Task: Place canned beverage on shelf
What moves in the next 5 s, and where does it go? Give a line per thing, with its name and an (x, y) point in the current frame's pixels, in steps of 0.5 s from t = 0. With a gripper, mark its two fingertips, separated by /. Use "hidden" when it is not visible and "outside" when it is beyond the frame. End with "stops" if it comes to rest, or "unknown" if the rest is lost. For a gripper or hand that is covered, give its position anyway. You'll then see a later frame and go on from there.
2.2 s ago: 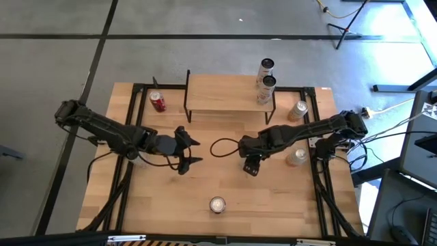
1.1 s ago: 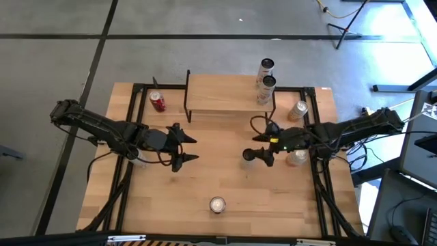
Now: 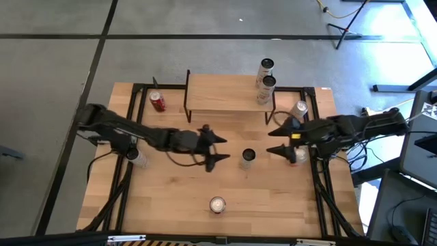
tall silver can with black lid: (247, 159) (247, 159) (247, 159) (251, 152) (254, 134) (248, 92) (248, 81) stops
robot's left gripper: (228, 142)/(231, 155) (248, 145)/(251, 158) (249, 149)/(251, 162) (250, 148)/(253, 157) (255, 127)/(260, 136) (244, 77)/(249, 84) (249, 70)/(253, 77) (249, 67)/(254, 74) stops
robot's right gripper: (267, 149)/(269, 135) (275, 149)/(276, 135) (276, 150)/(277, 136) (277, 150)/(277, 136) (288, 147)/(285, 130) (292, 134)/(292, 119) (290, 126)/(294, 113) stops

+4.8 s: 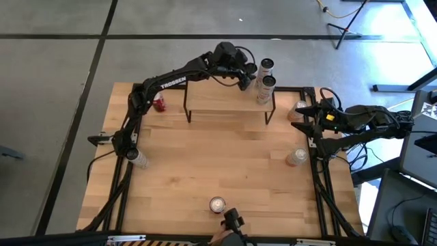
robot's left gripper: (249, 67)/(255, 76) (247, 59)/(254, 71) (248, 59)/(255, 73) (235, 108)/(241, 123) (226, 145)/(233, 160) (209, 163)/(214, 180) (197, 167)/(199, 183) (198, 169)/(201, 185) (210, 176)/(212, 192) (196, 175)/(199, 190) (147, 142)/(155, 156)
robot's right gripper: (290, 123)/(295, 111) (290, 123)/(295, 111) (290, 123)/(295, 111) (291, 132)/(293, 116) (292, 140)/(292, 124) (274, 149)/(275, 133) (258, 157)/(260, 143) (254, 163)/(256, 149) (264, 185)/(266, 171) (261, 197)/(264, 180) (259, 196)/(263, 180)

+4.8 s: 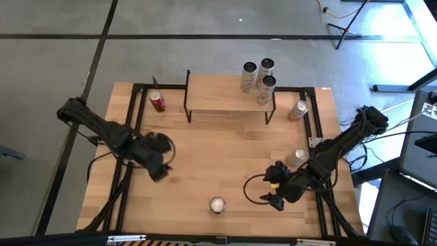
tall silver can with black lid: (137, 158) (137, 158) (137, 158) (136, 158) (135, 156) (147, 159) hidden (201, 167) stops
robot's left gripper: (165, 153)/(171, 168) (142, 142)/(150, 155) (135, 143)/(142, 156) (130, 147)/(135, 161) (131, 150)/(135, 158) (144, 151)/(147, 160) (182, 157)/(181, 168) (200, 160)/(197, 170) (204, 160)/(201, 172) (208, 160)/(204, 173) (208, 160)/(205, 174)

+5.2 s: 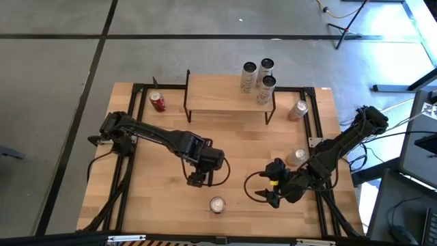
tall silver can with black lid: (204, 169) (204, 169) (204, 169) (204, 169) (204, 169) (207, 167) (225, 142) (229, 102) (237, 97) (244, 91) (245, 91)
robot's left gripper: (209, 160)/(205, 175) (205, 147)/(207, 164) (203, 155)/(207, 170) (205, 156)/(208, 171) (207, 161)/(211, 175) (209, 161)/(212, 171) (226, 131)/(230, 141) (228, 89)/(233, 97) (241, 76)/(244, 83) (247, 78)/(251, 86) (245, 79)/(250, 87)
robot's right gripper: (255, 192)/(259, 176) (255, 192)/(259, 176) (255, 191)/(259, 176) (254, 191)/(259, 175) (254, 190)/(259, 175) (253, 190)/(257, 174) (278, 177)/(273, 158) (296, 154)/(291, 136) (294, 146)/(292, 129) stops

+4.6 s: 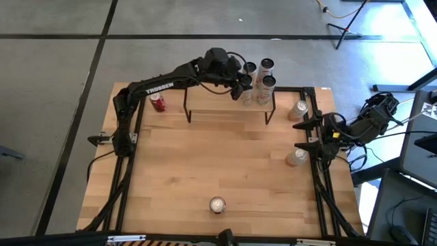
robot's left gripper: (247, 77)/(251, 85) (246, 79)/(251, 87) (247, 77)/(252, 86) (248, 77)/(254, 89) (248, 71)/(254, 85) (231, 102)/(236, 118) (223, 144)/(225, 162) (216, 168)/(216, 186) (218, 189)/(221, 206) (216, 192)/(225, 210) (211, 188)/(223, 201)
robot's right gripper: (294, 145)/(292, 129) (293, 146)/(292, 129) (293, 146)/(292, 129) (293, 146)/(291, 129) (293, 146)/(291, 130) (293, 150)/(291, 132) (277, 159)/(277, 139) (259, 175)/(261, 158) (268, 206)/(267, 187) (282, 221)/(279, 200) (284, 221)/(281, 200)

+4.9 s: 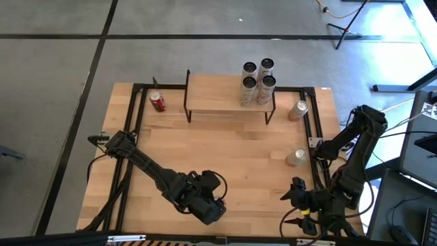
red soda can: (217, 206) (218, 206) (218, 206) (218, 206) (222, 204) hidden (222, 99) (227, 85) (228, 84) (231, 85) (232, 86)
robot's left gripper: (211, 187)/(222, 201) (214, 192)/(225, 207) (214, 197)/(225, 212) (216, 200)/(223, 211) (220, 184)/(225, 197) (219, 122)/(222, 135) (219, 79)/(221, 89) (224, 74)/(226, 83) (226, 77)/(229, 87) (231, 76)/(233, 86) (232, 77)/(234, 88)
robot's right gripper: (284, 221)/(281, 200) (284, 219)/(281, 199) (285, 217)/(282, 196) (285, 216)/(282, 196) (288, 210)/(284, 188) (289, 157)/(290, 140) (289, 136)/(295, 121) stops

